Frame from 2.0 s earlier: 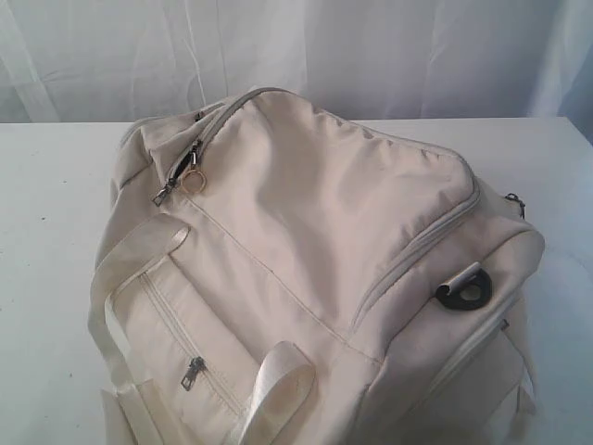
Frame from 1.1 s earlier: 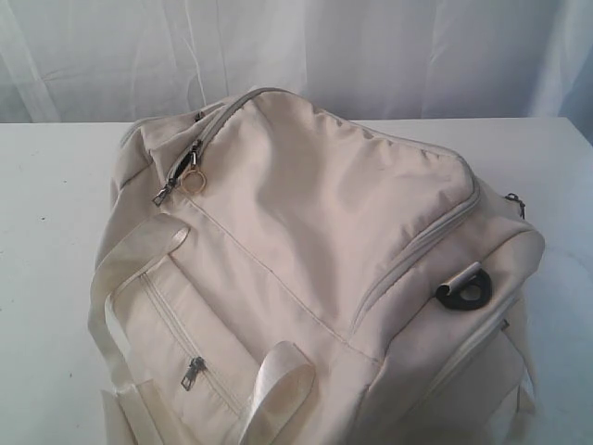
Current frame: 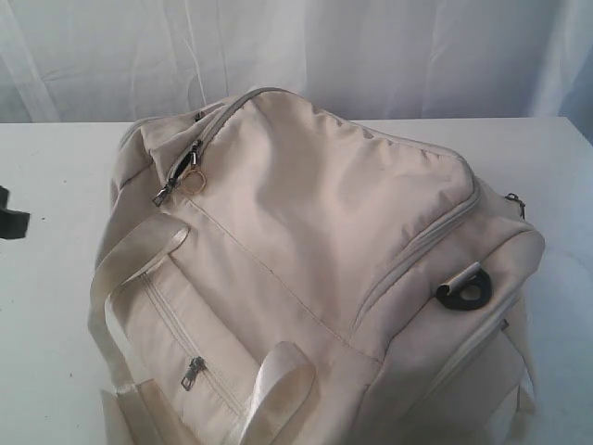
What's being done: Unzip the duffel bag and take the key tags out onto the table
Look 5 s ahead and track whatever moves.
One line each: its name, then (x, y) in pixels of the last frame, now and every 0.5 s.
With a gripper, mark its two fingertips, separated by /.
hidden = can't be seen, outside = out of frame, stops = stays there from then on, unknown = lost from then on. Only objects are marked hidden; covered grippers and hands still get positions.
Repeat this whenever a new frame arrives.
beige duffel bag: (309, 289) (309, 289) (309, 289) (309, 289) (309, 290) (308, 291) (307, 292) (303, 292) (288, 298) (270, 314) (259, 322)
robot's left gripper: (1, 196)/(5, 196) (71, 198)/(83, 200) (50, 197)/(118, 195) (103, 178)/(167, 174) (128, 190)/(172, 192) (142, 206)/(152, 208) (130, 210)/(141, 212) (130, 219)/(140, 220) (71, 238)/(83, 241) (13, 348)/(26, 350) outside
robot's right gripper: outside outside outside outside outside outside outside outside outside (546, 294)/(546, 294) (372, 288)/(372, 288)

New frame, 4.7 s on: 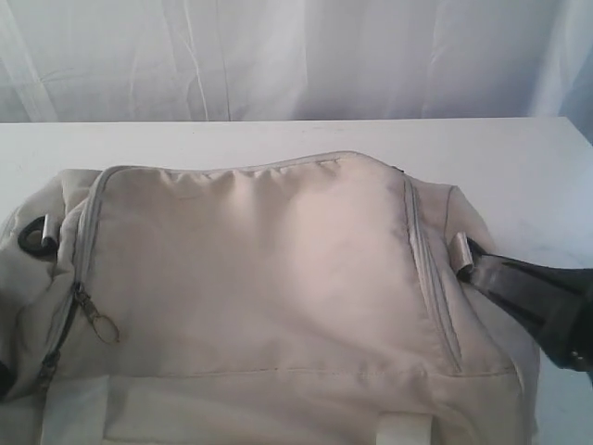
beige duffel bag: (262, 320) (257, 324) (256, 324) (256, 324) (256, 324) (256, 324) (256, 324) (256, 324) (256, 323) (258, 317) (253, 312)
robot's left gripper: outside/(6, 390) outside outside outside/(2, 408) outside/(2, 408) outside/(3, 408) outside/(4, 408) outside/(3, 411) outside/(0, 417) outside/(6, 401) outside/(1, 361)
robot's right gripper: (478, 278)/(478, 278) (348, 266)/(348, 266) (341, 253)/(341, 253) (175, 343)/(190, 327) (72, 344)/(135, 285) (64, 369)/(122, 303) (81, 363)/(101, 338) (84, 336)/(85, 335) (99, 214)/(99, 213) (128, 139)/(129, 138) (151, 124)/(152, 123)

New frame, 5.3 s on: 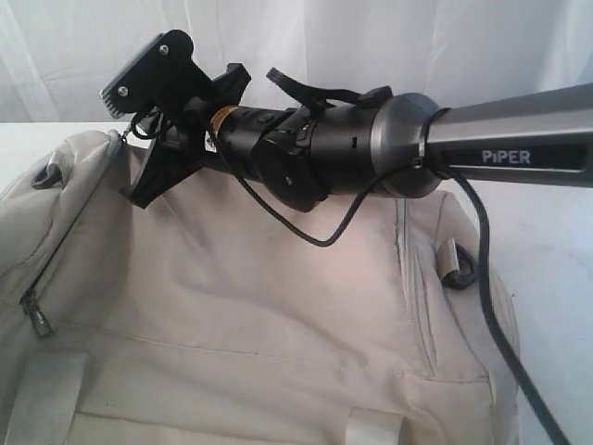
robot's left gripper: outside outside outside outside (15, 181)/(81, 217) (38, 191)/(101, 225) (63, 181)/(124, 213) (109, 209)/(116, 212) (88, 210)/(95, 215) (42, 198)/(50, 203) (32, 195)/(40, 200)
robot's right gripper: (153, 118)/(154, 117) (146, 113)/(147, 112) (150, 114)/(151, 114) (113, 132)/(113, 131) (83, 167)/(84, 166) (107, 138)/(107, 137) (129, 128)/(129, 127) (129, 124)/(130, 123) (134, 116)/(134, 115) (134, 115)/(135, 114) (158, 121)/(159, 119)

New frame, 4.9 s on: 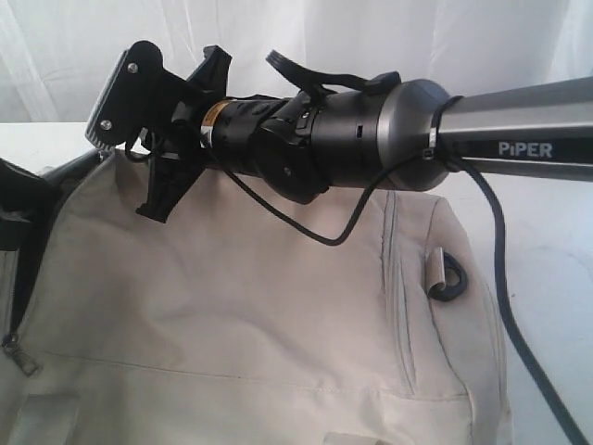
beige duffel bag: (241, 312) (244, 308) (248, 300) (246, 303) (246, 303) (246, 303) (243, 300) (238, 297) stops
robot's left gripper: (32, 195)/(41, 199) (32, 186)/(41, 190) (9, 198)/(62, 233) (83, 137)/(124, 185) (94, 128)/(140, 160) (117, 147)/(126, 152) (95, 133)/(104, 140) (69, 145)/(78, 150) (63, 143)/(72, 147) (59, 144)/(68, 149) (46, 131)/(91, 154)
robot's right gripper: (158, 121)/(159, 119) (158, 108)/(159, 106) (182, 72)/(183, 71) (125, 84)/(126, 83) (121, 87)/(121, 86) (123, 87)/(123, 86) (165, 91)/(166, 89) (176, 83)/(177, 82) (224, 93)/(227, 89) (219, 88)/(220, 87) (185, 64)/(185, 64)

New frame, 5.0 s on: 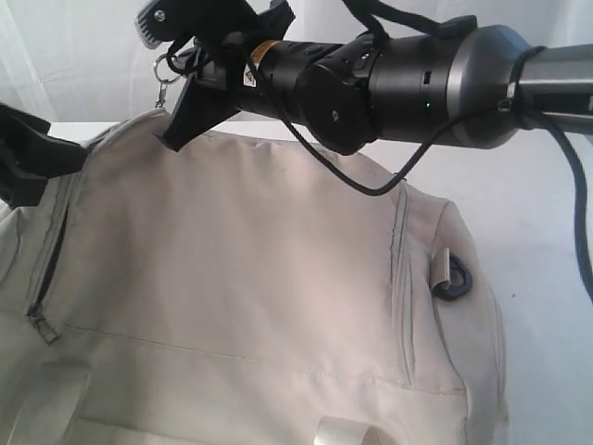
beige duffel bag: (239, 295) (239, 295) (239, 295) (239, 297) (239, 301) (238, 306) (239, 316) stops
robot's left gripper: (46, 131)/(91, 154) (107, 105)/(138, 131) (111, 116)/(137, 137) (127, 136)/(141, 147) (131, 151)/(135, 154) (113, 154)/(117, 158) (57, 253)/(62, 256) (38, 266)/(43, 269) (38, 264)/(43, 267) (38, 258)/(44, 261) (37, 258)/(42, 260)
robot's right gripper: (185, 64)/(185, 64) (147, 70)/(148, 69) (145, 65)/(146, 65) (142, 56)/(142, 55) (185, 54)/(185, 54) (227, 164)/(227, 164) (160, 257)/(160, 257) (151, 225)/(168, 174) (129, 210)/(153, 161) (153, 140)/(199, 122) (169, 110)/(217, 115)

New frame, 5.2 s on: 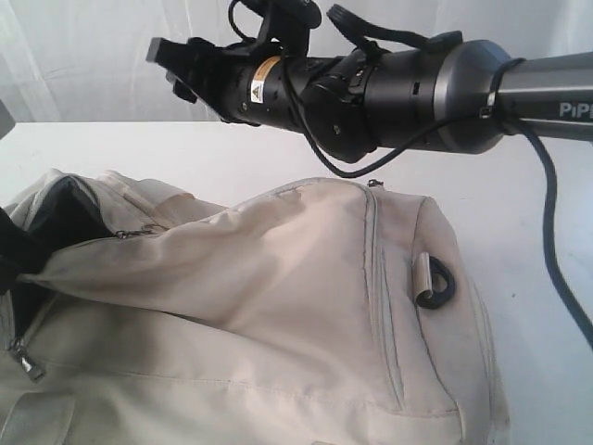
robot's right gripper: (169, 71)/(215, 91) (123, 97)/(168, 128) (108, 191)/(157, 219) (115, 239)/(168, 261) (146, 223)/(194, 247) (137, 248)/(177, 271) (131, 259)/(162, 272) (129, 222)/(161, 232) (176, 196)/(205, 207) (204, 191)/(233, 199) (257, 162)/(284, 169)

